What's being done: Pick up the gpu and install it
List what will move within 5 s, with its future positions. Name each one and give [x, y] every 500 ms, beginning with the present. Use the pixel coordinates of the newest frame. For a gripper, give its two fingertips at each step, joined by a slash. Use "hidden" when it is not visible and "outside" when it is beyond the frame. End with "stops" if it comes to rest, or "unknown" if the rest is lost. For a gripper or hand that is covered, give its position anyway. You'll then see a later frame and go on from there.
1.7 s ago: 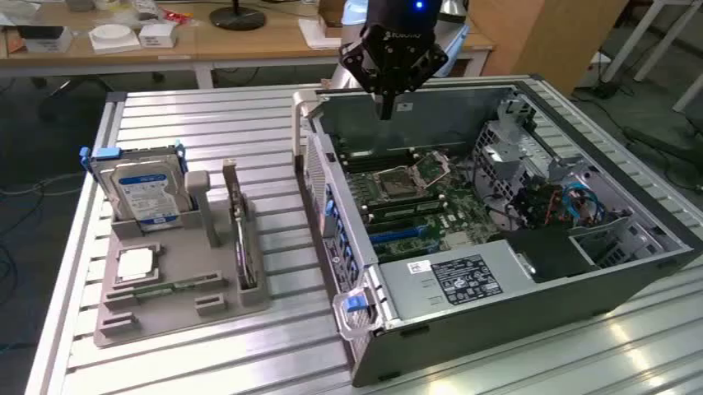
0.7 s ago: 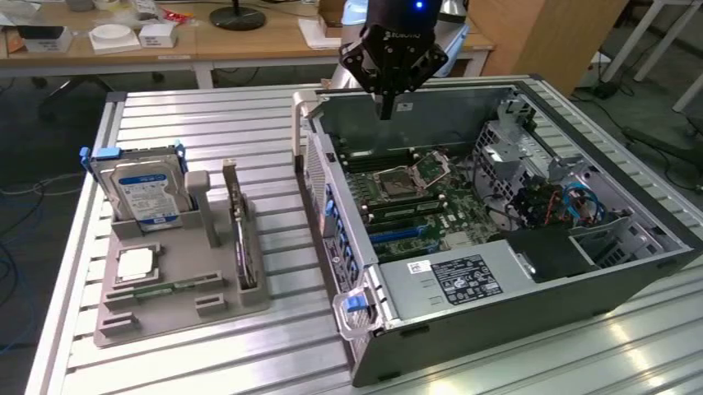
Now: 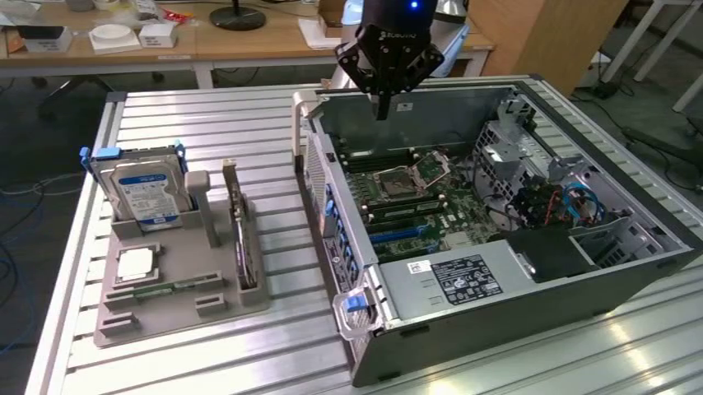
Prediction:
gripper: [378, 119]/[378, 119] [373, 119]/[372, 119] [368, 120]/[368, 120] [364, 120]/[364, 120] [359, 121]/[359, 121] [354, 121]/[354, 121] [350, 122]/[349, 122] [345, 122]/[345, 122] [338, 123]/[337, 123] [333, 123]/[333, 123] [329, 124]/[329, 124]

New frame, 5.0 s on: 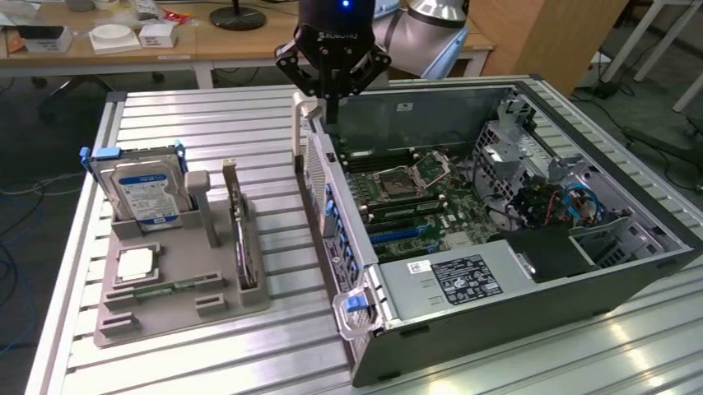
gripper: [329, 124]/[329, 124] [324, 124]/[324, 124] [320, 124]/[320, 124] [316, 125]/[316, 125] [312, 125]/[312, 125] [308, 126]/[308, 126] [303, 126]/[303, 126] [298, 126]/[298, 126] [294, 127]/[293, 127] [289, 127]/[288, 127] [284, 128]/[284, 128]

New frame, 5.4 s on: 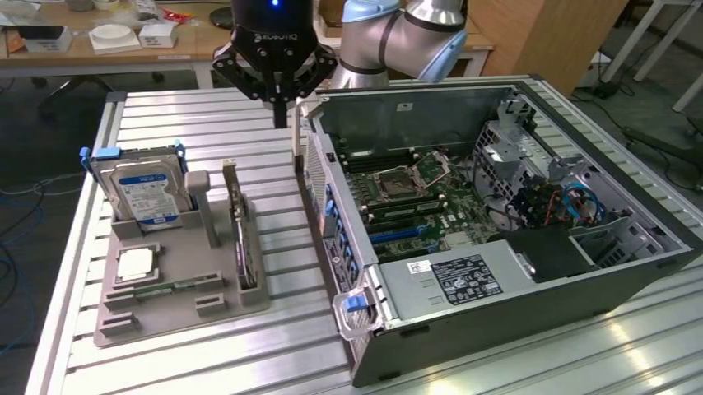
gripper: [281, 128]/[281, 128] [277, 128]/[277, 128] [273, 129]/[273, 129] [269, 129]/[269, 129] [266, 130]/[266, 130] [262, 130]/[262, 130] [258, 130]/[258, 130] [254, 131]/[254, 131] [250, 131]/[250, 131] [246, 131]/[246, 131] [241, 132]/[241, 132]

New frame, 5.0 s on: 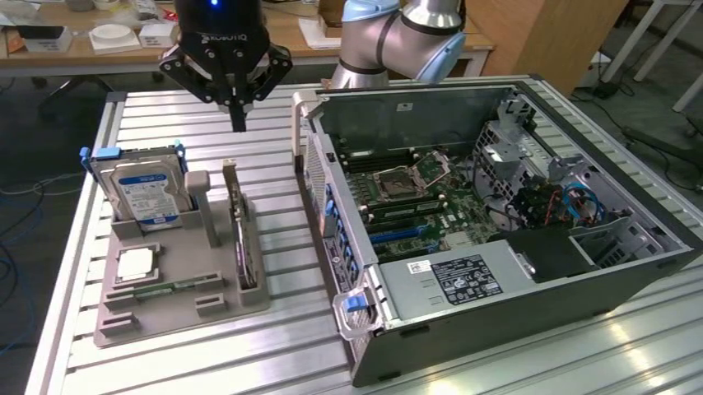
gripper: [241, 132]/[241, 132] [236, 132]/[236, 132] [231, 133]/[231, 133] [227, 133]/[227, 133] [223, 134]/[223, 134] [219, 134]/[219, 134] [219, 134]/[219, 134] [219, 134]/[219, 134] [222, 134]/[216, 134] [230, 133]/[208, 135] [232, 133]/[204, 135]

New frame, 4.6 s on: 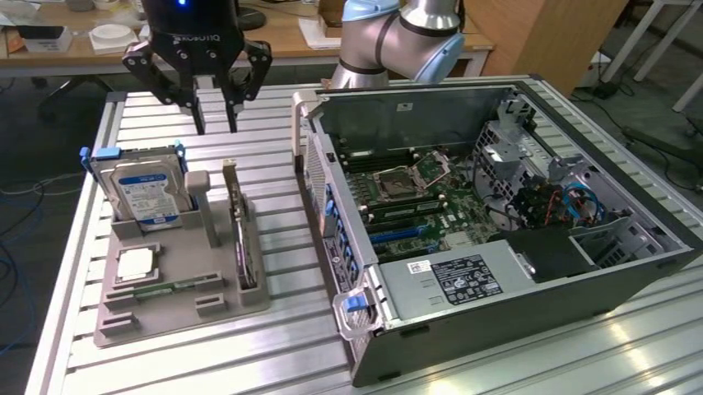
gripper: [232, 133]/[204, 135] [232, 133]/[204, 136] [232, 135]/[204, 139] [232, 139]/[204, 143] [232, 141]/[204, 144] [233, 144]/[204, 147] [233, 147]/[204, 151] [236, 150]/[201, 154] [237, 154]/[202, 158] [237, 157]/[202, 162] [238, 160]/[203, 164]

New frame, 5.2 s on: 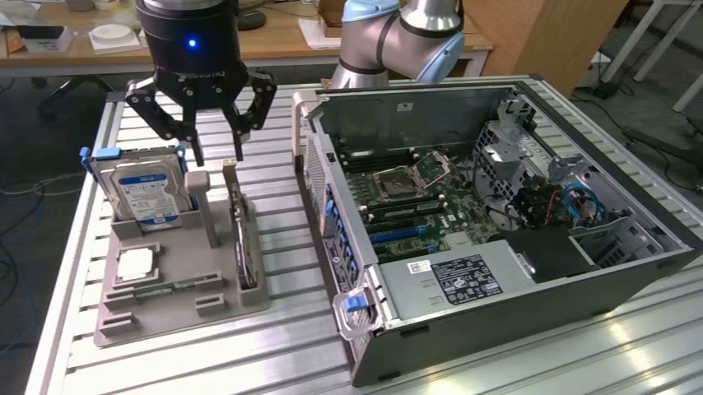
gripper: [238, 161]/[203, 165] [238, 163]/[204, 168] [238, 164]/[204, 169] [238, 165]/[204, 170] [238, 166]/[204, 171] [239, 169]/[205, 173] [239, 171]/[205, 175] [240, 173]/[206, 177] stops

